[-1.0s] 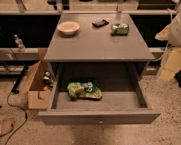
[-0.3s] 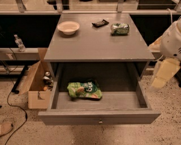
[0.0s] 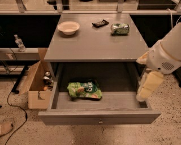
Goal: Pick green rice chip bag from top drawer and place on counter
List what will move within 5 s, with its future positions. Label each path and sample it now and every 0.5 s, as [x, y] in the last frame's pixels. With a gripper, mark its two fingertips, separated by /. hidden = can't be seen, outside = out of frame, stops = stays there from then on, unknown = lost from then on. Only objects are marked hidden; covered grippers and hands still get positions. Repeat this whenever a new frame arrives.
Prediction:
robot gripper with yellow fingers: [137, 61]/[140, 99] [126, 73]/[128, 108] [120, 78]/[120, 111] [112, 75]/[111, 108] [105, 72]/[102, 103] [102, 71]/[98, 101] [99, 71]/[96, 100] [95, 72]/[93, 101] [91, 75]/[90, 103] [88, 76]/[88, 103] [86, 77]/[87, 104]

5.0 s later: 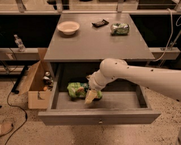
green rice chip bag: [85, 90] [85, 91] [87, 90] [93, 88] [103, 81] [107, 78] [118, 70] [128, 53] [131, 46] [131, 42] [133, 42]
robot gripper with yellow fingers: [86, 77]/[87, 104] [87, 81]/[86, 99] [90, 82]/[88, 94] [97, 80]/[94, 88] [109, 74]/[106, 81] [113, 71]/[110, 78] [124, 61]/[121, 69] [136, 44]/[133, 52] [139, 36]/[135, 44] [138, 34]/[134, 41] [138, 34]/[134, 40]

